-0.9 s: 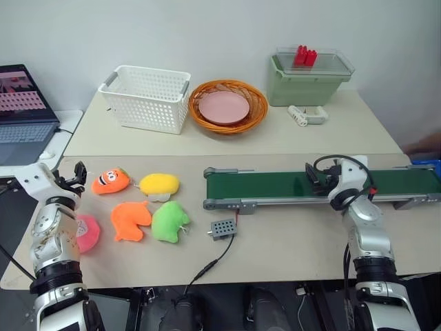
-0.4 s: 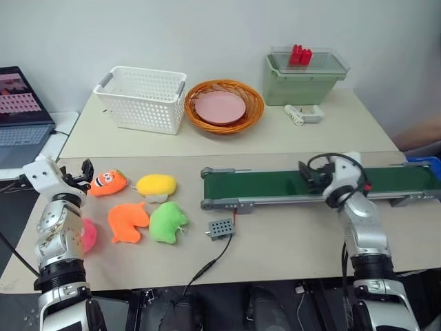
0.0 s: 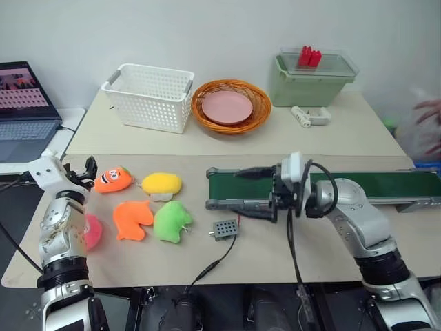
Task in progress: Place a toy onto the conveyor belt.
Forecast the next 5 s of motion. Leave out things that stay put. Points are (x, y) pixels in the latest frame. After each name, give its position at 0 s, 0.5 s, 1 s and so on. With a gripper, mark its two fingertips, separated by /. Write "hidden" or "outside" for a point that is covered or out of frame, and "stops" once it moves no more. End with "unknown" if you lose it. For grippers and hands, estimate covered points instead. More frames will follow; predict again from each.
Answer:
pink plush toy: (80, 234) (80, 234) (80, 234) (81, 233) (84, 229) (83, 228) (75, 161) (174, 146) (210, 167) (224, 181) (257, 183)
left gripper: (92, 157)/(68, 164) (76, 181)/(45, 188) (68, 226)/(37, 223) (78, 232)/(53, 229) (88, 227)/(71, 224) (83, 224)/(74, 224) (72, 154)/(64, 157) (172, 141)/(164, 138) (210, 162)/(205, 157) (223, 180)/(217, 167) (230, 181)/(221, 161)
right gripper: (230, 210)/(234, 174) (229, 224)/(229, 190) (225, 228)/(225, 195) (226, 228)/(225, 195) (227, 227)/(228, 195) (228, 224)/(230, 192) (229, 218)/(233, 188) (244, 204)/(254, 177) (265, 202)/(279, 178) stops

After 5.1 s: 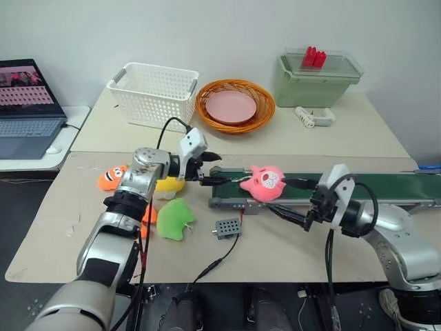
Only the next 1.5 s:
pink plush toy: (265, 183) (302, 182) (346, 185) (378, 183)
left gripper: (231, 181)/(222, 159) (194, 123)/(172, 108) (85, 153)/(53, 165) (79, 167)/(52, 184)
right gripper: (266, 205)/(280, 180) (264, 205)/(278, 180) (260, 194)/(276, 170) (283, 179)/(306, 167)

